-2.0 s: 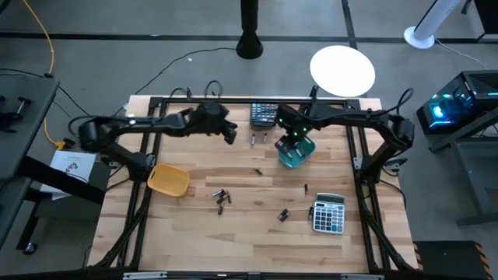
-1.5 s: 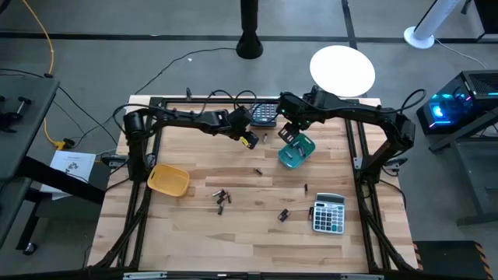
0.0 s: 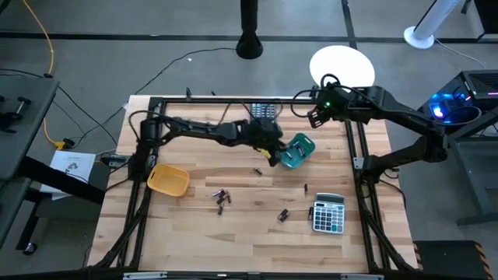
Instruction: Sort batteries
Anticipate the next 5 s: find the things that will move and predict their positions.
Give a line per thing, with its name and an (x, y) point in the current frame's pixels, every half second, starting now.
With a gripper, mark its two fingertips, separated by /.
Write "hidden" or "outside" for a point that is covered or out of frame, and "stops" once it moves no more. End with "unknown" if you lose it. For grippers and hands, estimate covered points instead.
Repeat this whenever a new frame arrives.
robot's left gripper: (286, 145)/(287, 147) (262, 131)/(269, 137) (256, 133)/(263, 137) (260, 137)/(267, 141) (262, 144)/(263, 145) (278, 139)/(278, 140) (288, 146)/(290, 153) (238, 161)/(241, 170) (217, 184)/(217, 193) (216, 189)/(217, 199) (214, 185)/(215, 186)

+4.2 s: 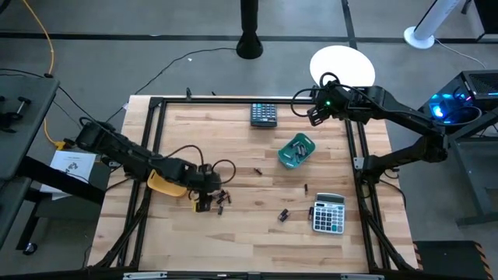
yellow tray: (168, 180) (168, 180) (168, 180) (168, 180) (168, 180) (168, 180) (168, 180) (168, 180) (168, 180) (190, 179) (217, 178)
silver battery: (217, 193) hidden hidden hidden (289, 155) (292, 156) (292, 156) (292, 156) hidden hidden hidden
robot's left gripper: (216, 188)/(216, 198) (216, 188)/(217, 197) (222, 170)/(223, 171) (279, 151)/(280, 152) (282, 146)/(285, 153) (241, 152)/(244, 160) (228, 154)/(232, 162) (217, 163)/(218, 172) (173, 173)/(178, 176) (200, 174)/(200, 174) (245, 179)/(245, 179)
robot's right gripper: (318, 107)/(327, 103) (319, 106)/(328, 101) (319, 106)/(328, 101) (317, 103)/(327, 99) (317, 103)/(327, 99) (299, 167)/(303, 161) (303, 190)/(311, 188) (301, 192)/(306, 191) (274, 173)/(275, 173) (281, 165)/(281, 165) (292, 158)/(292, 158)

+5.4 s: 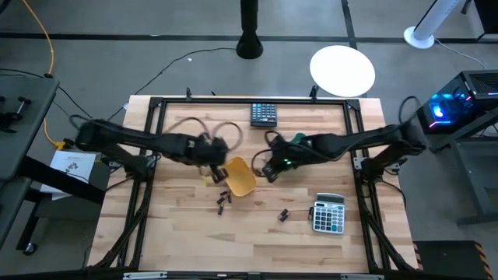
black battery: hidden hidden (232, 179) (231, 179) (231, 179) (235, 177) (243, 173) (243, 172) (244, 171) stops
black battery: (220, 201) (220, 201) (220, 201) hidden hidden (251, 141) (225, 108) (219, 104) hidden hidden hidden
black battery: (220, 210) (220, 210) (220, 210) hidden hidden hidden hidden hidden hidden (232, 173) (233, 173)
robot's left gripper: (223, 157)/(223, 157) (203, 154)/(203, 154) (217, 196)/(217, 196) (223, 199)/(226, 207) (216, 198)/(219, 202) (214, 187)/(215, 188) (231, 167)/(231, 168) (238, 166)/(239, 168) (238, 156)/(241, 163) (214, 108)/(220, 113) (217, 99)/(222, 101)
robot's right gripper: (267, 164)/(267, 164) (241, 176)/(244, 173) (256, 170)/(261, 163) (274, 164)/(280, 155) (274, 161)/(280, 153) (274, 162)/(280, 154) (273, 161)/(280, 153) (273, 161)/(280, 153) (273, 160)/(280, 153) (272, 159)/(279, 153) (263, 156)/(271, 152)

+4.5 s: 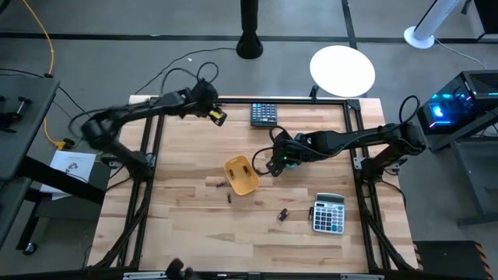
yellow tray: (241, 176) (241, 176) (241, 176) (241, 176) (241, 176) (244, 180) (251, 193) (252, 195) (253, 197) stops
black battery: (246, 170) (246, 170) (247, 170) (247, 170) (247, 170) (249, 174) (255, 185) (256, 187) (257, 189) stops
black battery: hidden hidden hidden (222, 118) (228, 137) hidden hidden hidden hidden hidden hidden
black battery: (232, 173) (233, 173) (233, 173) (233, 173) (233, 173) (236, 177) (242, 188) (244, 190) (245, 191) stops
robot's left gripper: (214, 108)/(220, 113) (217, 99)/(222, 101) (218, 103)/(222, 105) (219, 112)/(222, 113) (227, 117)/(230, 119) (233, 154)/(235, 157) (243, 171)/(244, 174) (243, 172)/(245, 175) (244, 177)/(246, 180) (239, 170)/(240, 174) (242, 167)/(244, 170)
robot's right gripper: (272, 159)/(279, 153) (263, 156)/(271, 152) (263, 155)/(271, 151) (263, 154)/(272, 150) (263, 154)/(272, 150) (265, 155)/(274, 150) (266, 155)/(274, 150) (266, 155)/(274, 150) (266, 155)/(274, 150) (266, 155)/(274, 150) (265, 159)/(273, 154)

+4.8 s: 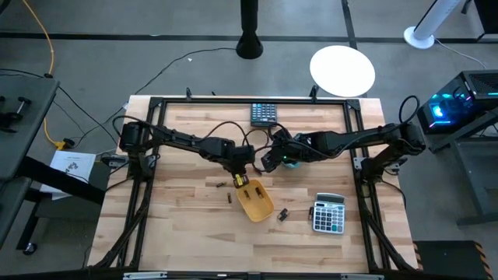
black battery: (258, 171) hidden hidden hidden hidden hidden hidden (257, 193) stops
black battery: (221, 184) (221, 184) (221, 184) (221, 184) (221, 184) (221, 184) hidden hidden hidden hidden (255, 198)
robot's left gripper: (241, 168)/(242, 172) (238, 169)/(239, 173) (220, 161)/(222, 163) (220, 159)/(221, 162) (220, 157)/(221, 160) (220, 156)/(221, 158) (218, 175)/(219, 180) (219, 179)/(221, 189) (223, 183)/(223, 184) (238, 176)/(238, 176) (247, 175)/(247, 184)
robot's right gripper: (266, 155)/(274, 150) (258, 172)/(266, 167) (253, 169)/(260, 164) (257, 171)/(261, 167) (257, 163)/(257, 163) (257, 193)/(258, 192) (256, 192)/(261, 185) (269, 180)/(274, 173) (271, 180)/(276, 173) (274, 179)/(279, 171) (275, 176)/(280, 169)

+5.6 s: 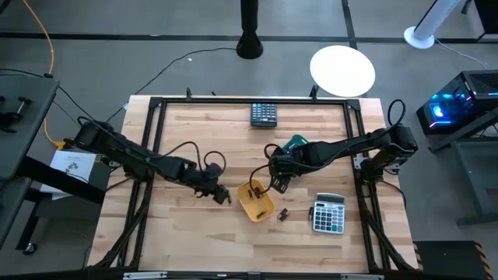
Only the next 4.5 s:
robot's left gripper: (222, 192)/(227, 196) (224, 194)/(230, 197) (221, 195)/(226, 198) (217, 191)/(217, 191) (242, 179)/(242, 179) (251, 170)/(251, 170) (251, 183)/(251, 183) (250, 179)/(250, 179) (250, 177)/(250, 177) (244, 162)/(244, 162)
robot's right gripper: (277, 174)/(282, 167) (277, 170)/(282, 162) (277, 170)/(282, 162) (277, 168)/(282, 161) (278, 172)/(283, 165) (292, 160)/(300, 154) (305, 124)/(311, 122) (314, 123)/(320, 121) (314, 125)/(319, 124) (309, 138)/(309, 137)

